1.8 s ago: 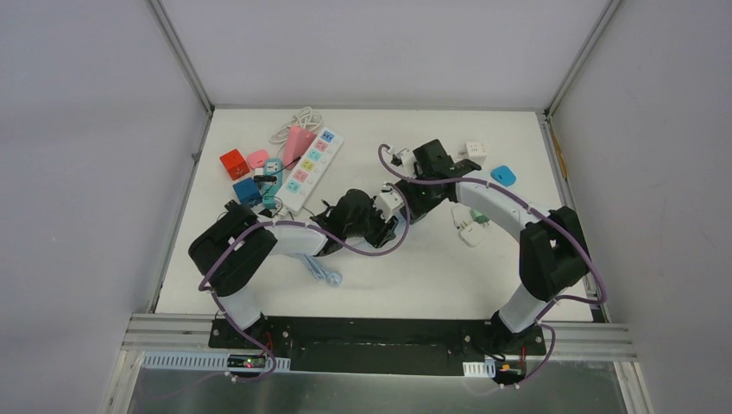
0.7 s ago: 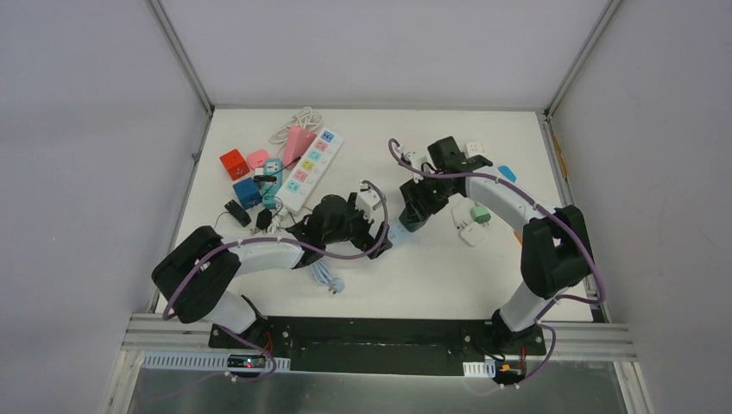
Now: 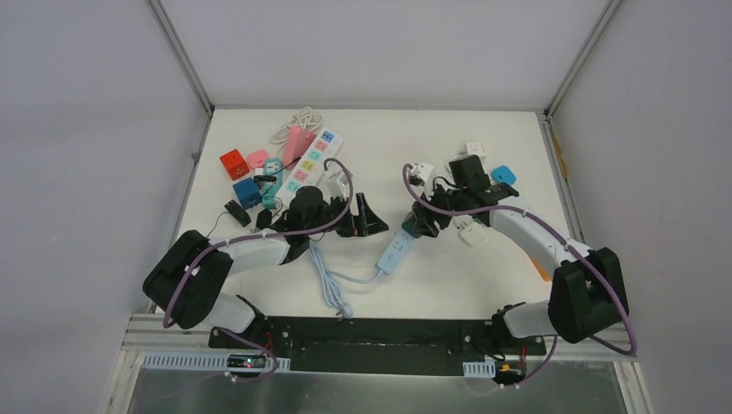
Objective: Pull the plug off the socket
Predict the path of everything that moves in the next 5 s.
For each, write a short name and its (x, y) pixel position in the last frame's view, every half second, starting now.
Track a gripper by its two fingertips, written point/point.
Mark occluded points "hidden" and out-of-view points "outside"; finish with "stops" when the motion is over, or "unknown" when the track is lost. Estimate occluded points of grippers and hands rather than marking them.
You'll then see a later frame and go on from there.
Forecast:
light blue power strip: (398, 248) (396, 246) (396, 247) (387, 245) (375, 236) (360, 229) (351, 228) (347, 218) (343, 208) (341, 191) (340, 186)
dark green cube plug: (414, 224) (413, 218) (413, 220) (413, 219) (424, 213) (436, 210) (461, 199) (458, 193) (455, 186) stops
robot's left gripper: (371, 223)/(388, 224) (398, 238)/(404, 233) (406, 239)/(408, 236) (388, 233)/(391, 231) (381, 228)/(385, 227) (365, 224)/(370, 224) (356, 222)/(362, 223) (354, 220)/(360, 221) (349, 212)/(355, 213) (345, 186)/(351, 186) (332, 172)/(352, 172)
robot's right gripper: (413, 230)/(421, 215) (411, 226)/(417, 209) (410, 226)/(417, 210) (418, 217)/(428, 202) (422, 218)/(430, 205) (431, 216)/(440, 204) (455, 201)/(471, 196) (457, 201)/(485, 193) (460, 190)/(488, 180) (455, 193)/(482, 182) (455, 195)/(482, 184)

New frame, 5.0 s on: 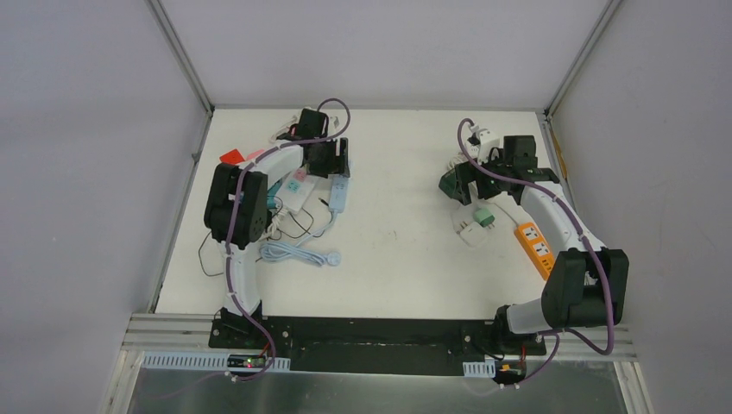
robot's left gripper: (331, 171)/(351, 172) (307, 151)/(335, 156) (283, 154)/(316, 167) (265, 178)/(298, 194) (261, 187)/(294, 205) (262, 189)/(295, 206) (265, 193)/(298, 209) stops
robot's right gripper: (455, 195)/(482, 184) (460, 188)/(487, 173) (494, 169)/(531, 156) (496, 166)/(536, 153) (497, 167)/(537, 157) (495, 170)/(534, 161) (493, 176)/(531, 168) stops

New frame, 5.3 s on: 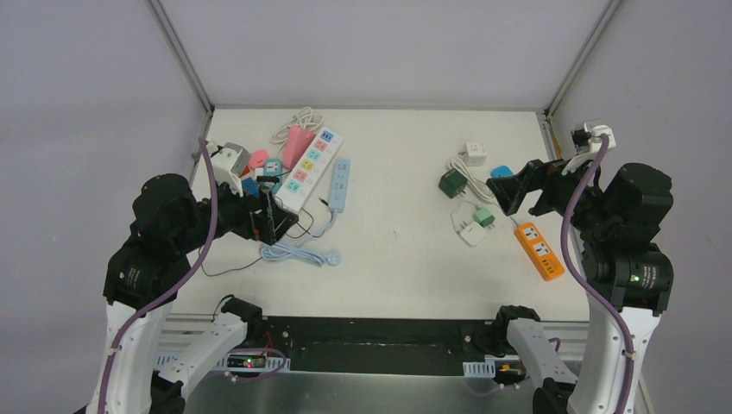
robot's left gripper: (267, 196)/(300, 211) (267, 196)/(300, 211) (267, 196)/(299, 212) (267, 195)/(299, 212) (267, 196)/(300, 212) (268, 197)/(300, 213) (268, 198)/(300, 214) (268, 198)/(300, 214) (281, 201)/(310, 216) (290, 198)/(318, 210) (290, 197)/(318, 210)

